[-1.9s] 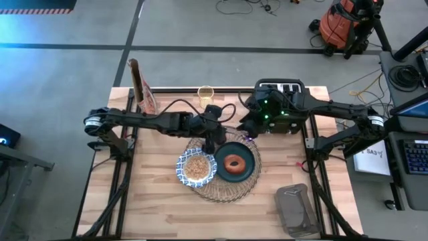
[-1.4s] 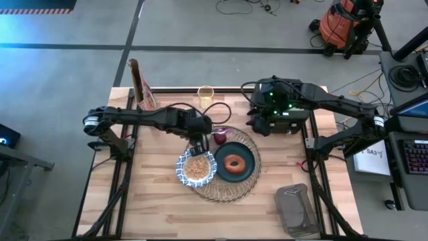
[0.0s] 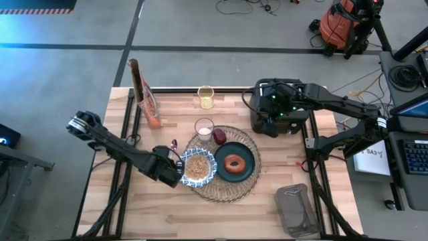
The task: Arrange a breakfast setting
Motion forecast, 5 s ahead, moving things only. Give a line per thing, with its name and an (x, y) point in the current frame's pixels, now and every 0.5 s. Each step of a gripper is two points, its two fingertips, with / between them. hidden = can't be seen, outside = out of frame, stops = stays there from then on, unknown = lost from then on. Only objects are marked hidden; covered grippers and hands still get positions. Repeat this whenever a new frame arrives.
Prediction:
left gripper: (171, 161)/(174, 162) (172, 164)/(175, 165) (174, 167)/(177, 167) (173, 167)/(179, 169) (169, 161)/(179, 165) (162, 150)/(174, 158) (156, 141)/(169, 151) (153, 134)/(165, 148) (166, 138)/(175, 149) (180, 143)/(185, 151) (191, 145)/(193, 151)
right gripper: (254, 129)/(255, 118) (255, 129)/(256, 118) (256, 130)/(257, 119) (256, 130)/(257, 119) (264, 128)/(265, 118) (266, 128)/(267, 118) (266, 128)/(268, 118) (266, 127)/(271, 117) (265, 129)/(269, 119) (263, 131)/(268, 120) (262, 133)/(266, 122)

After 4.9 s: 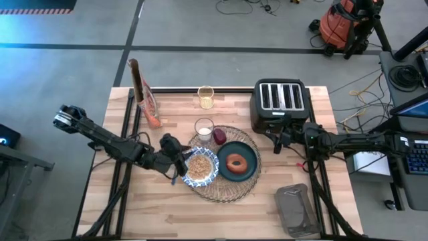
left gripper: (191, 147)/(193, 152) (178, 127)/(181, 132) (169, 123)/(171, 127) stops

